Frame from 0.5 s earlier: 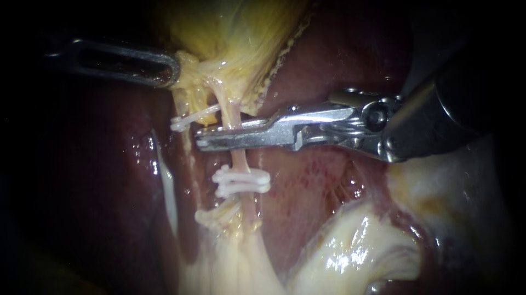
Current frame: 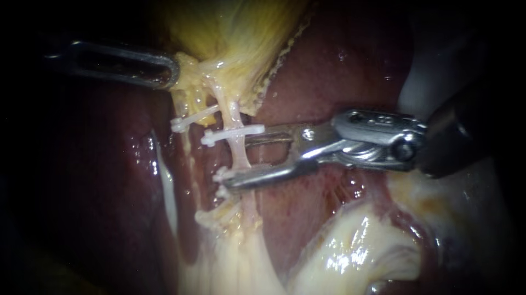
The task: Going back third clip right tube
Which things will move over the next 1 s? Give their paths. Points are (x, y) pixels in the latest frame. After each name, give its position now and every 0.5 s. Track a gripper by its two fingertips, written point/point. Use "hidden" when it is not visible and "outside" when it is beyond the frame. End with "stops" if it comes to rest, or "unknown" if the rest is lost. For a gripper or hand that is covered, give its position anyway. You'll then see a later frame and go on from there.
left gripper: (178, 67)/(176, 77) (178, 68)/(175, 78) (187, 73)/(184, 83)
right gripper: (225, 138)/(224, 184) (293, 145)/(301, 206) (321, 129)/(321, 190)

